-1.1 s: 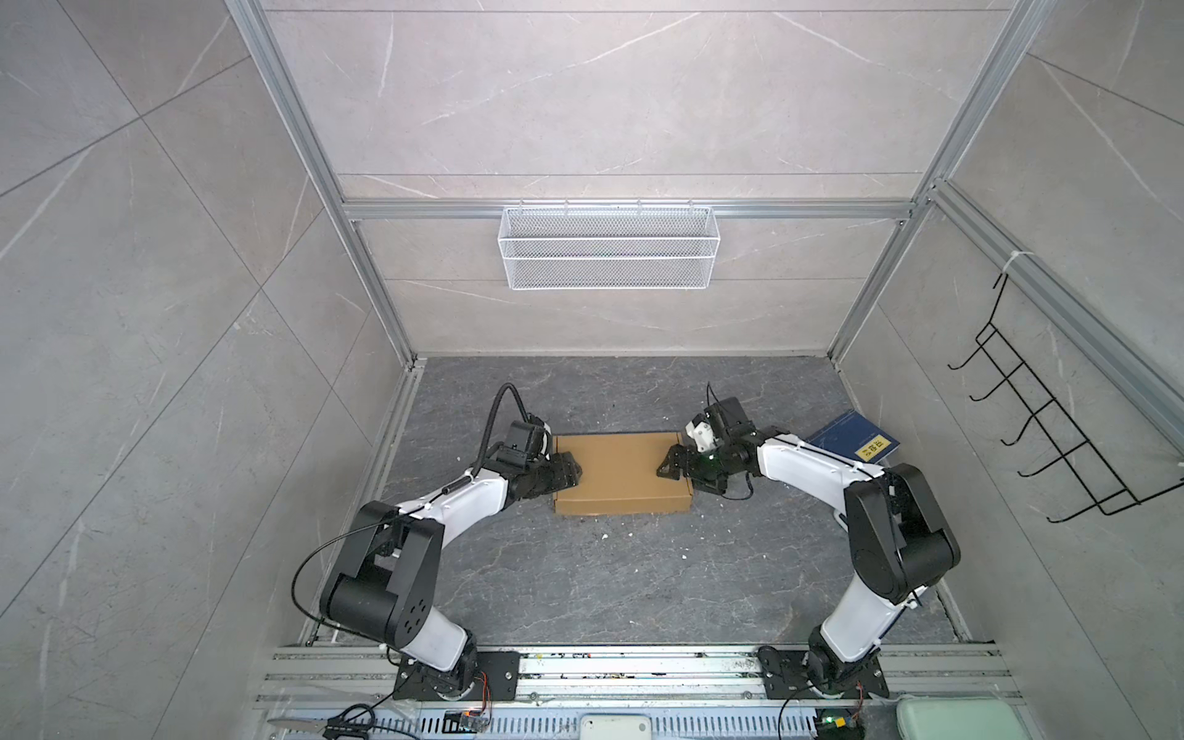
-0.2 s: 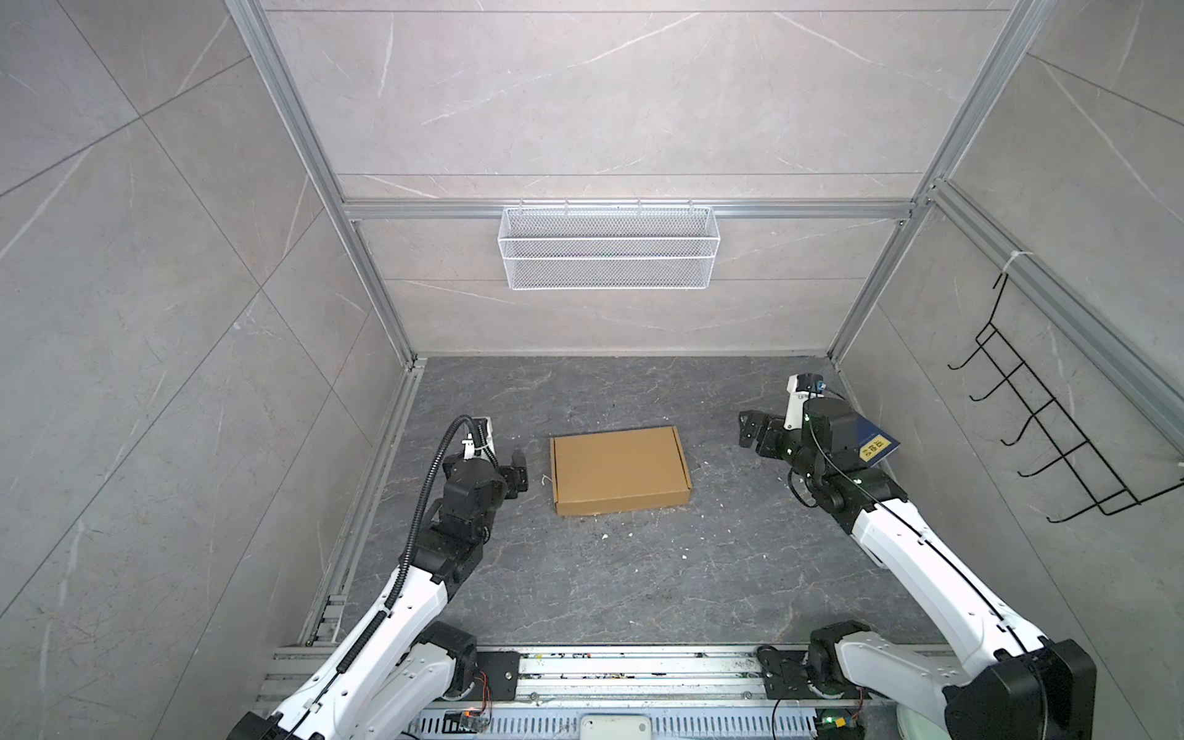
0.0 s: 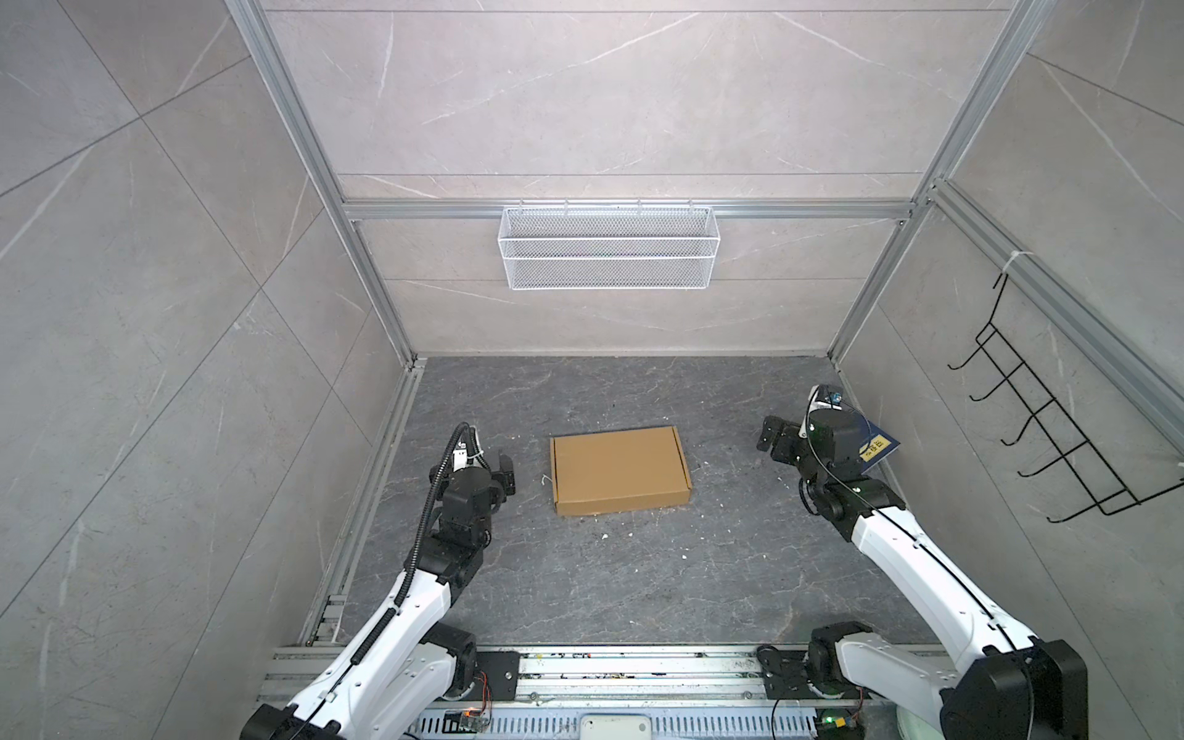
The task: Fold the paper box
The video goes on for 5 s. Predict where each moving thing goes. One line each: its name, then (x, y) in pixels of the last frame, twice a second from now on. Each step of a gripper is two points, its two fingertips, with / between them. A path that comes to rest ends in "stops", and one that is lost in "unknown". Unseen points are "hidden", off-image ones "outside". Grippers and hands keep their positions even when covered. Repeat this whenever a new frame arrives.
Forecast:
left gripper: (481, 457)/(507, 457) (468, 466)/(493, 467) stops
right gripper: (760, 435)/(770, 420) (770, 449)/(780, 433) (771, 455)/(781, 438) (765, 457)/(774, 437) (753, 470)/(759, 451) (747, 474)/(752, 456) stops

